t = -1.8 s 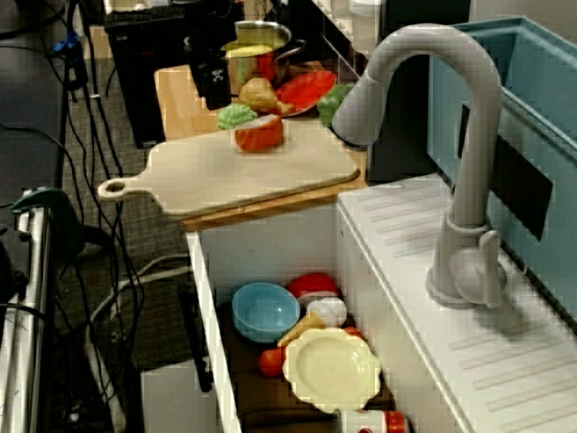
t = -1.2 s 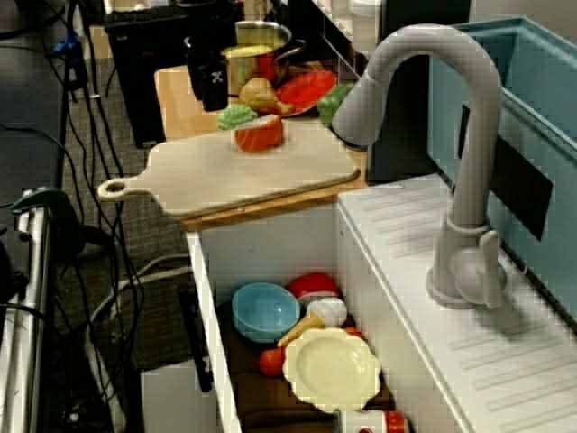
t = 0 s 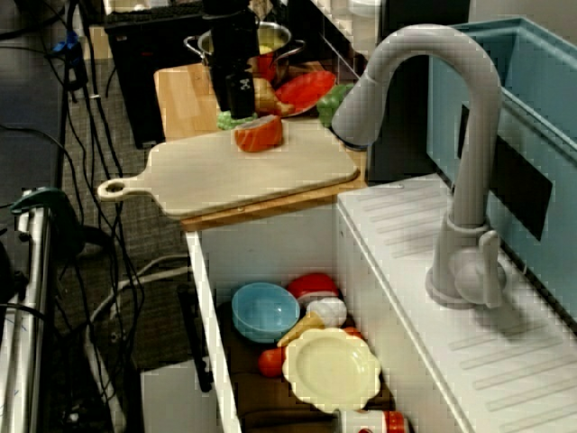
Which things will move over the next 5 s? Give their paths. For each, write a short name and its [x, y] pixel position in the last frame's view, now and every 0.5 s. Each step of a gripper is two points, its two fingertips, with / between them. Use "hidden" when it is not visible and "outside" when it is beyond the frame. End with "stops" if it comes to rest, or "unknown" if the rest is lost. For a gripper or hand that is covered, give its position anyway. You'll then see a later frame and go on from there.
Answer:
orange and white toy salmon sushi: [259, 133] [259, 133] [259, 133] [270, 137] [279, 135] [287, 134] stops
black robot gripper: [243, 116]/[228, 107] [247, 127]/[232, 117] [247, 133]/[231, 124] [245, 140]/[231, 132] [244, 139]/[230, 131] [243, 138]/[229, 131] [243, 120]/[233, 111] [239, 117]/[244, 108] [234, 120]/[250, 111] [231, 123]/[251, 111] [234, 127]/[253, 112]

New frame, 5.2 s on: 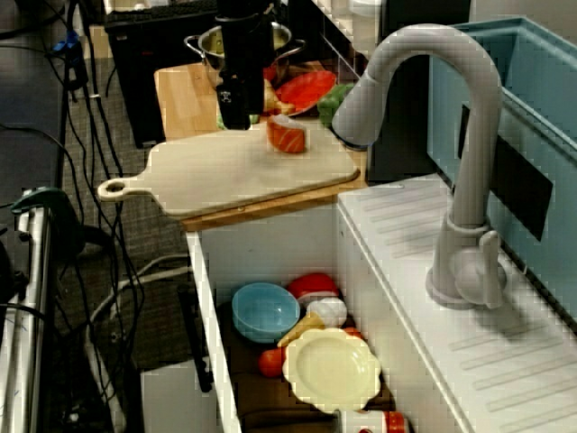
black robot gripper: [236, 128]/[253, 113] [241, 128]/[257, 111] [242, 107]/[257, 90] [244, 107]/[258, 89] [253, 102]/[266, 85] [259, 99]/[273, 82] [263, 106]/[275, 88] [260, 108]/[277, 93] [261, 109]/[284, 97] [261, 111]/[285, 100] [267, 113]/[291, 103]

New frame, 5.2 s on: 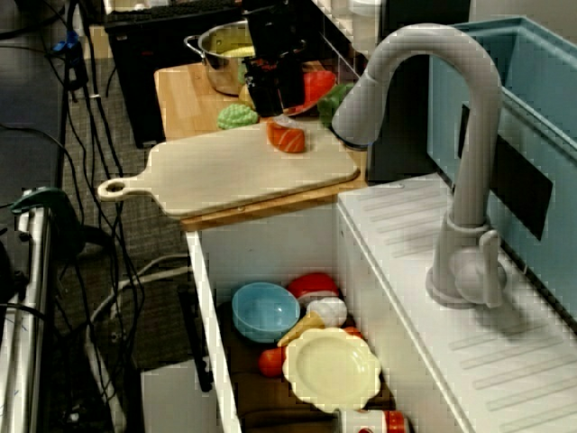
orange and white toy salmon sushi: [287, 134] [287, 134] [286, 134] [285, 135] [284, 136] [279, 127] [264, 112] [246, 101] [236, 89] [224, 79] [208, 75]
black robot gripper: [270, 115]/[294, 105] [273, 117]/[297, 107] [272, 127]/[297, 117] [273, 135]/[298, 123] [275, 148]/[299, 133] [273, 140]/[295, 125] [261, 124]/[279, 110] [244, 111]/[262, 98] [235, 100]/[251, 87] [225, 90]/[238, 78] [207, 86]/[223, 73]

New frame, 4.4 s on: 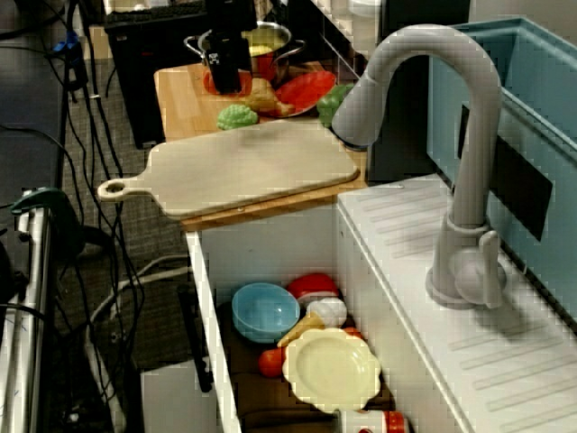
orange and white toy salmon sushi: [227, 80] [211, 76] [195, 71] [190, 81] [185, 91] [180, 101] [168, 109] [155, 117] [158, 124] [180, 134] [189, 141]
black robot gripper: [228, 91]/[242, 78] [211, 87]/[226, 74] [193, 82]/[210, 69] [184, 93]/[206, 81] [175, 104]/[202, 93] [167, 114]/[198, 104] [154, 124]/[188, 113] [140, 133]/[176, 120] [143, 141]/[179, 127] [166, 151]/[198, 136] [177, 159]/[206, 143]

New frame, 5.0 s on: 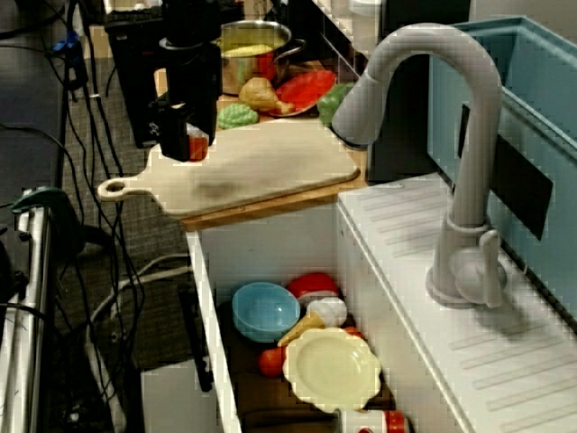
orange and white toy salmon sushi: [189, 141] [192, 143] [194, 145] [196, 148] [191, 151] [185, 154] stops
black robot gripper: [177, 159]/[206, 143] [184, 157]/[212, 141] [191, 156]/[217, 139] [199, 155]/[223, 137] [200, 145]/[223, 128] [199, 133]/[222, 117] [205, 122]/[227, 108] [222, 114]/[241, 102] [237, 112]/[256, 99] [252, 113]/[270, 97] [261, 109]/[278, 93]

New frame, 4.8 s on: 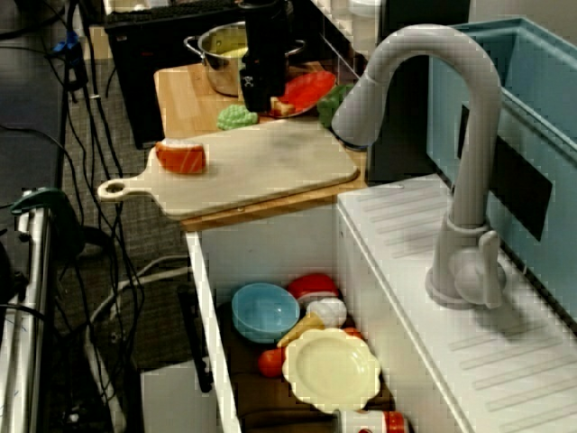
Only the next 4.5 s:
black robot gripper: [258, 110]/[276, 95] [267, 107]/[281, 91] [275, 105]/[287, 87] [282, 102]/[291, 83] [279, 96]/[291, 80] [276, 90]/[290, 77] [269, 91]/[286, 79] [263, 96]/[283, 84] [267, 108]/[287, 96] [270, 117]/[289, 106]

